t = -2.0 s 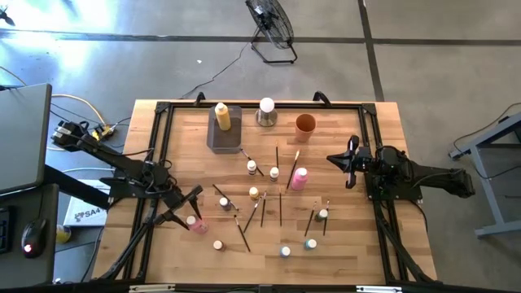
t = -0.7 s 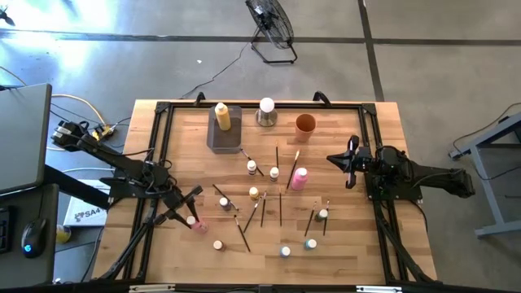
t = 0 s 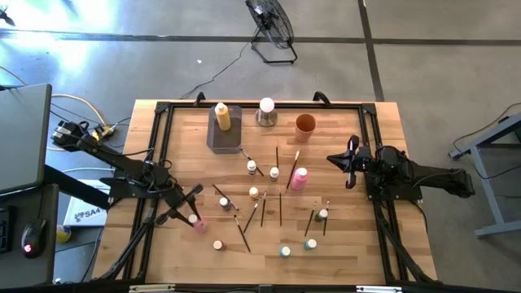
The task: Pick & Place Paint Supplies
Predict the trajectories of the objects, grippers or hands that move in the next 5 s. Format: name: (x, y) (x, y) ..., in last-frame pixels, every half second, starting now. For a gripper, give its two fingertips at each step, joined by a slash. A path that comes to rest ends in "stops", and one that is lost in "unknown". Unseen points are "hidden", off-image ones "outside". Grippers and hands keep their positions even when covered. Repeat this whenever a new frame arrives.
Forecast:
pink paint bottle: (199, 225) (202, 218) (205, 211) (208, 190) (208, 162) (212, 146) (218, 138) (223, 133) (228, 128) stops
robot's left gripper: (201, 221)/(195, 227) (202, 220)/(196, 226) (209, 213)/(204, 219) (214, 178)/(213, 186) (208, 143)/(212, 150) (207, 130)/(212, 136) (222, 116)/(226, 122) (229, 110)/(234, 115) stops

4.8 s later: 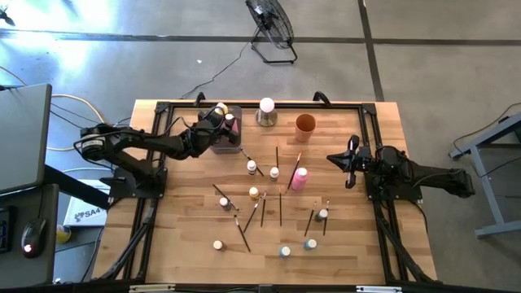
robot's left gripper: (231, 114)/(236, 117) (230, 113)/(235, 116) (231, 114)/(236, 117) (228, 107)/(238, 114) (227, 105)/(236, 112) (240, 124)/(245, 134) (247, 143)/(247, 155) (248, 148)/(248, 161) (247, 146)/(248, 158) (247, 142)/(249, 156) (247, 141)/(249, 155)

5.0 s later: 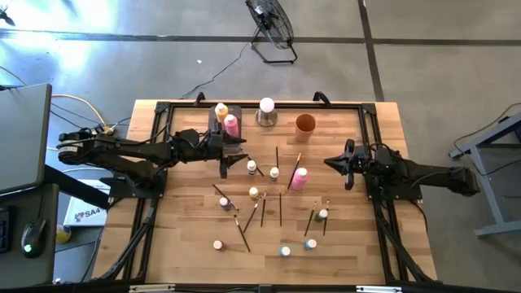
robot's left gripper: (247, 141)/(249, 155) (247, 141)/(249, 155) (247, 141)/(249, 155) (247, 142)/(249, 155) (254, 143)/(256, 156) (272, 151)/(271, 164) (291, 159)/(289, 172) (299, 163)/(296, 176) (299, 162)/(297, 174) (300, 162)/(299, 175) (304, 166)/(303, 178)

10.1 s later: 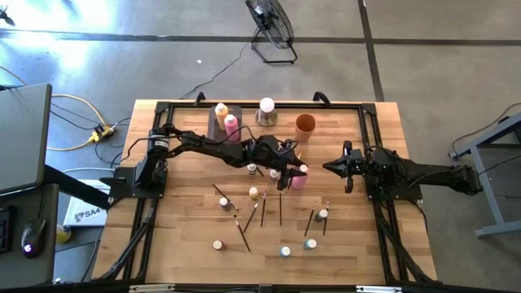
pink paint bottle: (300, 177) (302, 177) (299, 171) (282, 145) (259, 127) (232, 125) (219, 128) stops
robot's left gripper: (308, 168)/(307, 174) (308, 168)/(308, 174) (308, 158)/(308, 164) (293, 125)/(294, 132) (254, 105)/(257, 111) (229, 111)/(233, 116) (215, 113)/(220, 117) (219, 117)/(224, 121) stops

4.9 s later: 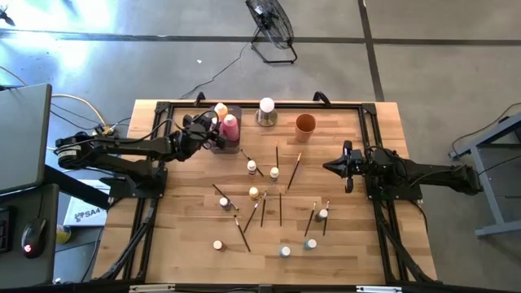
robot's left gripper: (216, 118)/(221, 121) (218, 120)/(223, 123) (213, 117)/(221, 122) (215, 111)/(224, 118) (222, 113)/(229, 123) (232, 130)/(233, 143) (231, 128)/(233, 141) (229, 134)/(231, 145) (222, 134)/(224, 140) stops
robot's right gripper: (323, 166)/(323, 166) (323, 166)/(323, 166) (323, 166)/(323, 166) (323, 166)/(323, 166) (323, 166)/(323, 166) (323, 166)/(323, 166) (324, 161)/(324, 161) (323, 146)/(323, 146) (318, 139)/(318, 139) (307, 149)/(307, 149) (301, 153)/(302, 153)

